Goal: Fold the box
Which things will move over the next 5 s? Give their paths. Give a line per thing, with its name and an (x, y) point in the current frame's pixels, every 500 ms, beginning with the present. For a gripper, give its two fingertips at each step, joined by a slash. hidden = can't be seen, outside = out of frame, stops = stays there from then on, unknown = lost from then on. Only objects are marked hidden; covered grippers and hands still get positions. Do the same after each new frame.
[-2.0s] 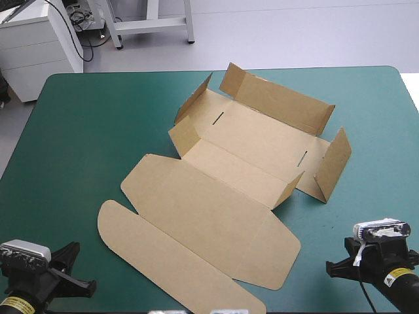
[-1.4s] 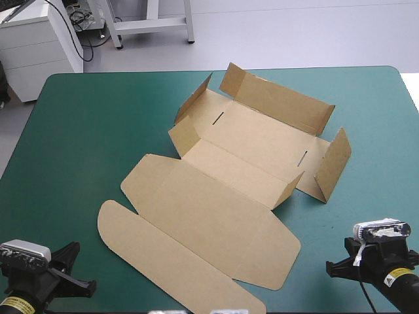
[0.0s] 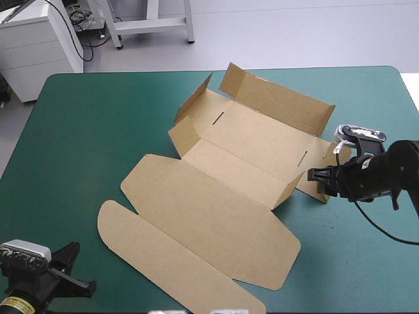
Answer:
brown cardboard box: (228, 193) (228, 193) (228, 193) (228, 193) (228, 194) (233, 196) (234, 198) (226, 197) (218, 195) (196, 208) (189, 215)
right gripper: (319, 190)/(348, 198) (289, 184)/(311, 194) (277, 185)/(297, 197) (283, 186)/(298, 196) (289, 189)/(294, 192) (297, 188)/(301, 190) (297, 182)/(300, 183) (271, 162)/(274, 161) (245, 142)/(248, 139) (211, 140)/(212, 136) (201, 147)/(202, 144)

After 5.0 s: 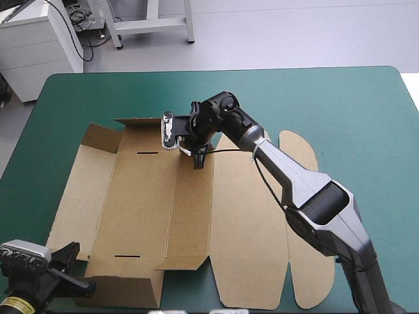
left gripper: (34, 245)/(77, 244) (34, 245)/(77, 244) (34, 245)/(77, 244) (34, 245)/(77, 244) (28, 239)/(71, 238) (48, 200)/(87, 204) (76, 166)/(111, 175) (94, 173)/(126, 182) (99, 168)/(125, 179) (69, 158)/(93, 164) (32, 170)/(53, 176)
right gripper: (200, 148)/(201, 145) (202, 145)/(203, 139) (304, 89)/(322, 73) (386, 142)/(414, 138) (378, 170)/(414, 166) (376, 168)/(412, 164) stops

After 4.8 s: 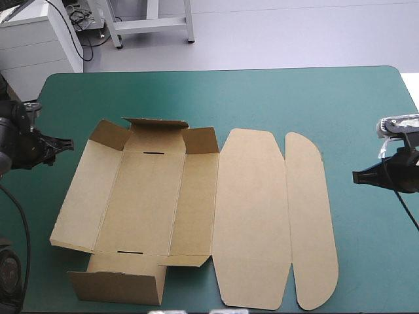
brown cardboard box: (194, 213) (194, 213) (194, 213) (194, 213) (195, 213) (196, 213) (196, 213) (204, 205) (215, 194) (219, 186) (232, 184)
left gripper: (31, 158)/(53, 163) (34, 188)/(52, 194) (40, 193)/(56, 198) (56, 197)/(71, 194) (73, 206)/(91, 203) (83, 211)/(94, 209) (88, 211)/(93, 211) (107, 181)/(112, 181) (136, 135)/(139, 138) (172, 114)/(173, 118) (204, 114)/(205, 118)

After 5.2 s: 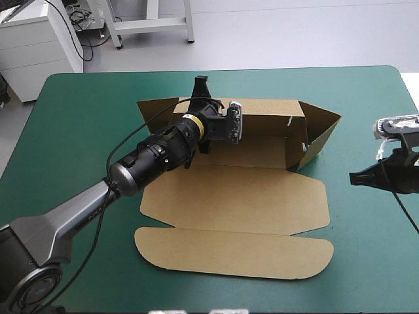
left gripper: (213, 114)/(213, 118) (218, 116)/(218, 120) (221, 110)/(221, 114) stops
right gripper: (374, 169)/(410, 165) (373, 168)/(409, 164) (364, 156)/(396, 154) (369, 93)/(381, 90) (338, 88)/(341, 85) (325, 69)/(327, 66) (303, 90)/(305, 88) (309, 94)/(311, 92) (313, 102)/(315, 100) (308, 125)/(310, 123) (298, 138)/(299, 135)

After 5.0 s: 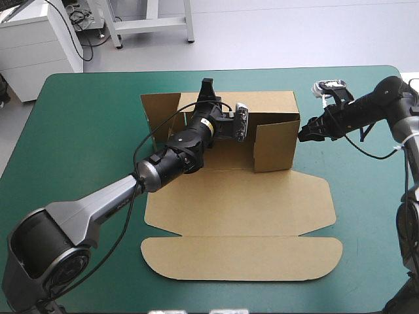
brown cardboard box: (236, 185) (236, 185) (233, 184) (229, 185) (226, 183) (224, 181) (228, 182) (233, 183) (234, 184) (237, 189) (241, 197)
left gripper: (220, 110)/(220, 114) (220, 110)/(220, 114) (217, 109)/(217, 113) (214, 108)/(214, 112) (211, 107)/(211, 111) (209, 107)/(209, 111) (209, 107)/(209, 111) (208, 107)/(209, 111) (216, 104)/(217, 120) (190, 98)/(198, 120) (144, 93)/(160, 111)
right gripper: (298, 138)/(299, 135) (293, 139)/(293, 136) (280, 139)/(280, 136) (276, 136)/(276, 133) (270, 131)/(271, 127) (267, 125)/(268, 121) (270, 117)/(270, 113) (270, 109)/(272, 105) (269, 107)/(272, 104) (273, 113)/(276, 110) (279, 122)/(282, 120)

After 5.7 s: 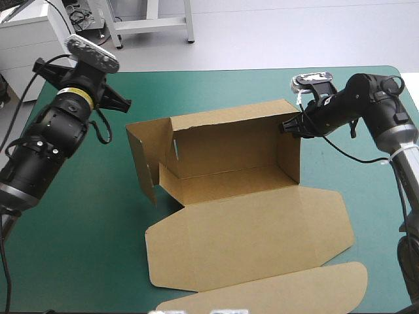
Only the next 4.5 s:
brown cardboard box: (245, 208) (248, 209) (248, 207) (247, 203) (246, 199) (247, 182) (248, 164) (248, 157) stops
left gripper: (83, 86)/(110, 99) (50, 111)/(79, 118) (40, 122)/(69, 127) (45, 124)/(72, 129) (51, 126)/(75, 132) (64, 130)/(82, 133) (77, 133)/(89, 134) (95, 130)/(102, 131) (115, 123)/(120, 125) (135, 116)/(137, 119)
right gripper: (287, 134)/(291, 132) (288, 129)/(292, 128) (285, 130)/(293, 129) (280, 134)/(294, 133) (275, 138)/(295, 137) (288, 126)/(301, 125) (300, 114)/(307, 113) (306, 108)/(311, 107) (309, 105)/(313, 104) (311, 103)/(316, 101)

